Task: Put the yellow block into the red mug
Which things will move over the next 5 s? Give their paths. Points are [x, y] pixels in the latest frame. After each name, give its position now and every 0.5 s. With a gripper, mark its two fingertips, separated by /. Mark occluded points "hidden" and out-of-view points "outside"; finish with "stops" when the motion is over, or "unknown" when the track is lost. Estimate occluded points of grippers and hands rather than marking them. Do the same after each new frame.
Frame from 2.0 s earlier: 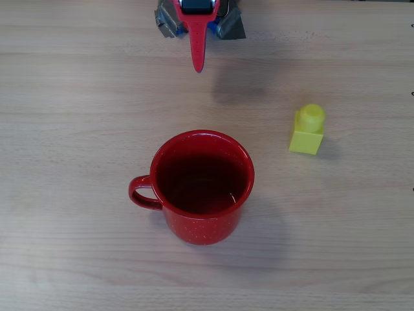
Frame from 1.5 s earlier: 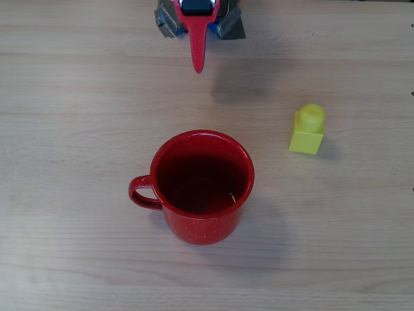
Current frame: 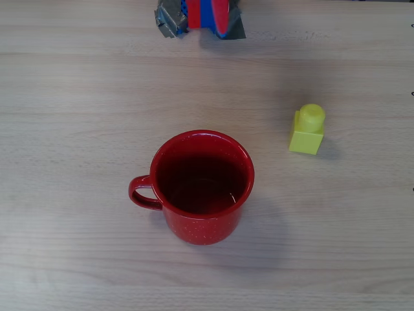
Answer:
yellow block: [308, 130] [308, 130] [308, 130] [308, 130] [308, 130] [308, 130] [308, 130] [308, 130] [306, 131] [299, 129] [287, 109]
red and blue gripper: [222, 33]/[222, 36] [267, 22]/[265, 18] [310, 18]/[305, 0] [315, 63]/[308, 31] [309, 98]/[306, 58] [306, 129]/[304, 85] [308, 139]/[307, 95] [310, 150]/[309, 106] [309, 155]/[307, 116] [303, 148]/[300, 120] [295, 128]/[287, 100]

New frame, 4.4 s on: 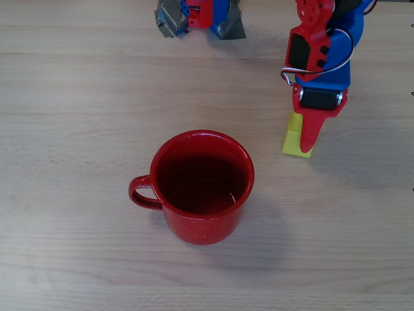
yellow block: [301, 133] [289, 113] [278, 93] [249, 86] [206, 102] [204, 134] [203, 157] [202, 178] [201, 193] stops
red and blue gripper: [305, 152]/[302, 124] [297, 132]/[289, 104] [289, 113]/[276, 85] [261, 106]/[248, 77] [215, 123]/[206, 93] [212, 156]/[206, 125] [211, 176]/[206, 144] [211, 188]/[207, 146] [206, 194]/[204, 147] [201, 170]/[203, 145] [200, 103]/[204, 100]

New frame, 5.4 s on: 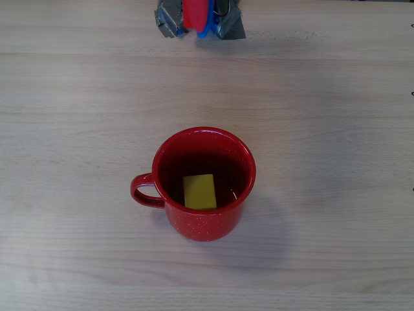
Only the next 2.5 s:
red and blue gripper: [199, 31]/[202, 37] [202, 21]/[204, 27] [202, 43]/[203, 47] [202, 66]/[203, 68] [201, 71]/[202, 71] [198, 71]/[199, 72]

